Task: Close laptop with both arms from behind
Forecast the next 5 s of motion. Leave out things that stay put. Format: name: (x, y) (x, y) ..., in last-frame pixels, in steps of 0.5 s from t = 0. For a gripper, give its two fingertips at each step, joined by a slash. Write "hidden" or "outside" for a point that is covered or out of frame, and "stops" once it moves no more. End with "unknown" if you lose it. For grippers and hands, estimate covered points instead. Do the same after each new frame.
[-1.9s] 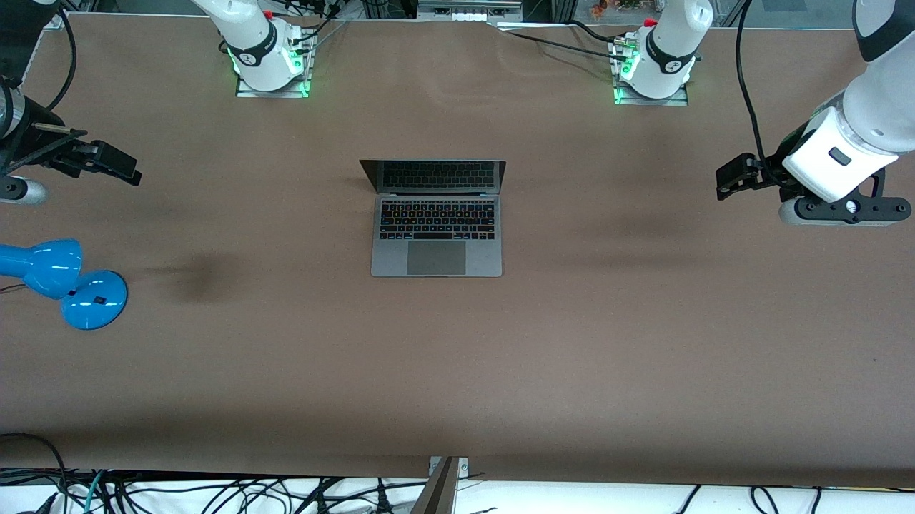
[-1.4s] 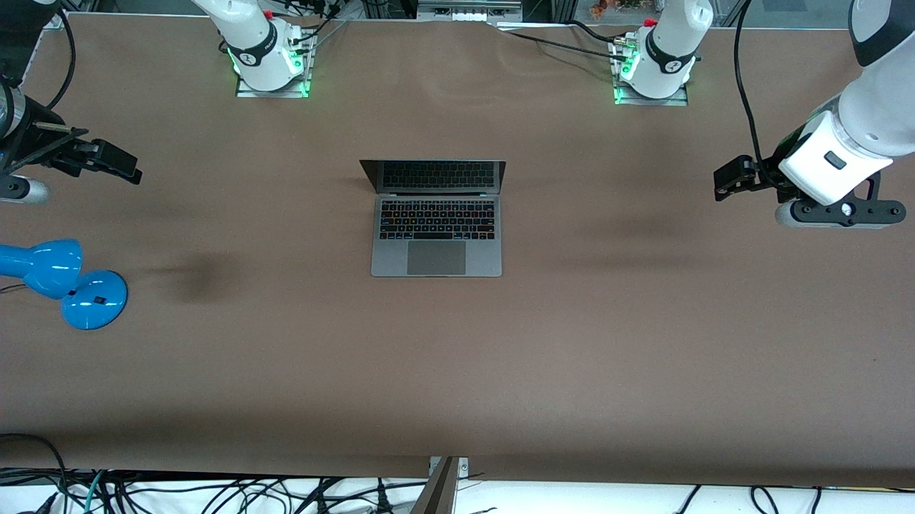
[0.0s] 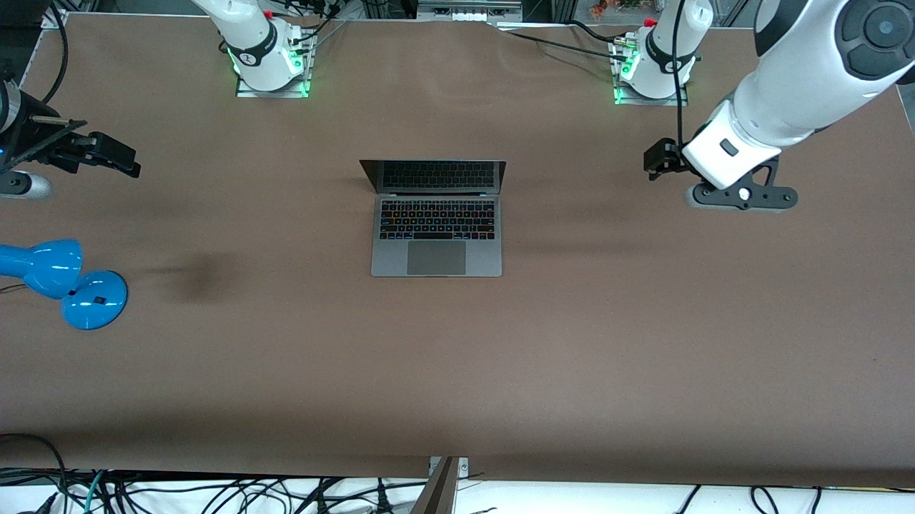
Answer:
robot's left gripper: (652, 176)/(707, 178) (616, 143)/(669, 145) (572, 131)/(622, 132) (528, 127)/(571, 126) (514, 127)/(530, 126) (510, 129)/(510, 129) (499, 136)/(499, 136) (493, 143)/(493, 142) (492, 156)/(492, 156) (496, 167)/(496, 167) (497, 175)/(497, 175)
robot's right gripper: (81, 169)/(137, 173) (89, 170)/(145, 171) (128, 172)/(177, 164) (194, 171)/(232, 159) (252, 160)/(268, 156) (313, 144)/(318, 144) (341, 145)/(343, 145) (368, 144)/(369, 144) (377, 147)/(378, 147) (381, 151)/(381, 151) (387, 154)/(388, 154)

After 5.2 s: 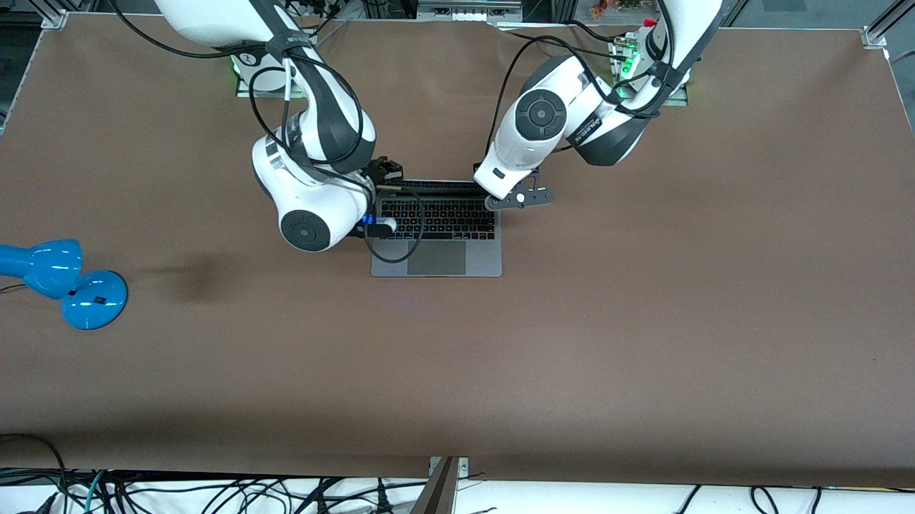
robot's left gripper: (497, 180)/(498, 180) (498, 185)/(499, 185) (498, 192)/(499, 192) (498, 199)/(499, 199) (496, 205)/(496, 205) (497, 213)/(497, 213) (494, 217)/(494, 217) (497, 229)/(497, 229) (493, 232)/(494, 232) (494, 237)/(495, 237) (493, 242)/(493, 242)
robot's right gripper: (383, 160)/(384, 160) (377, 176)/(377, 176) (376, 187)/(377, 187) (377, 197)/(378, 197) (378, 206)/(378, 206) (374, 217)/(374, 217) (371, 229)/(372, 229) (371, 234)/(371, 234) (372, 240)/(372, 240) (370, 244)/(371, 244) (372, 250)/(372, 250)

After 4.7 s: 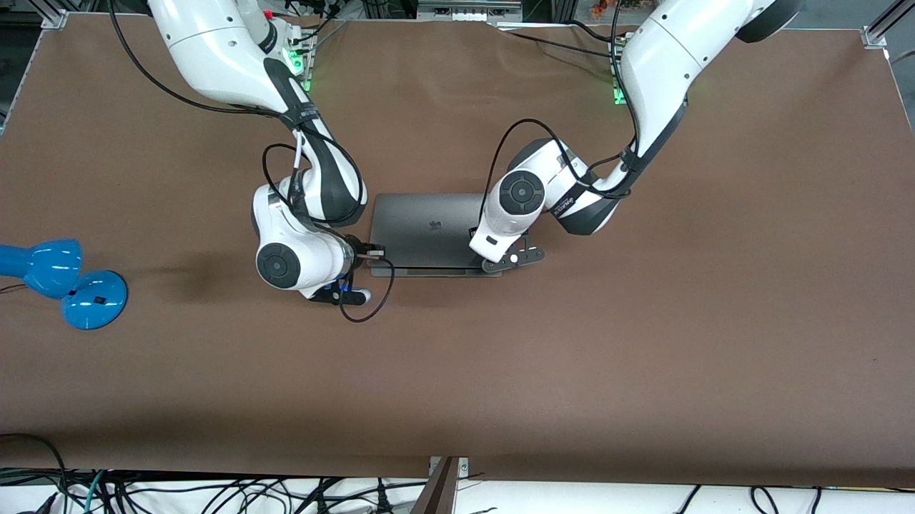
robot's left gripper: (493, 238)/(493, 238) (494, 243)/(494, 243) (494, 245)/(495, 245) (495, 247)/(495, 247) (495, 249)/(495, 249) (496, 252)/(497, 252) (503, 259)/(527, 252) (524, 253)/(565, 243) (582, 243)/(630, 238) (663, 236)/(716, 235) (715, 214)/(769, 213)
robot's right gripper: (371, 248)/(371, 248) (372, 251)/(372, 251) (372, 258)/(373, 258) (373, 258)/(373, 258) (374, 263)/(374, 263) (371, 263)/(376, 264) (357, 271)/(380, 272) (299, 273)/(341, 274) (197, 243)/(247, 248) (110, 220)/(166, 221) (70, 208)/(125, 213)

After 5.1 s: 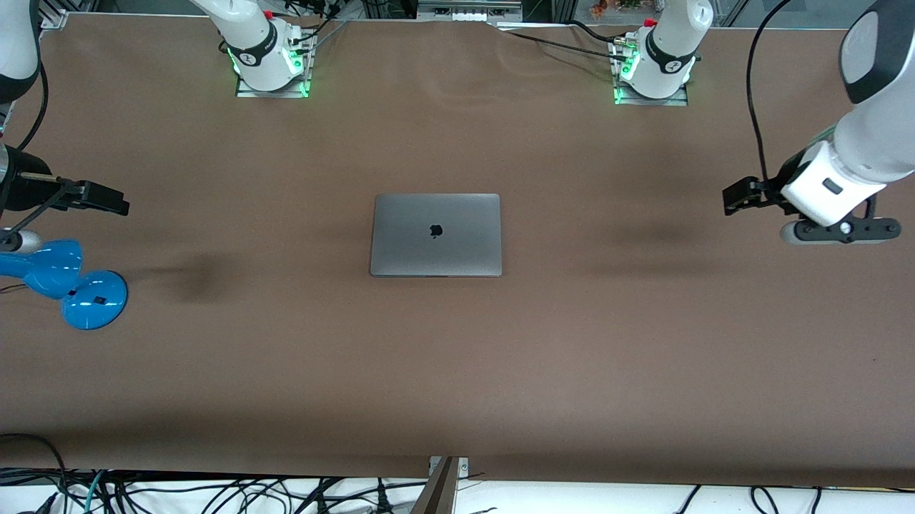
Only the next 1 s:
robot's left gripper: (726, 211)/(781, 209) (756, 206)/(813, 208) (771, 202)/(829, 206)
robot's right gripper: (71, 205)/(126, 210) (52, 198)/(107, 204) (51, 193)/(108, 196)

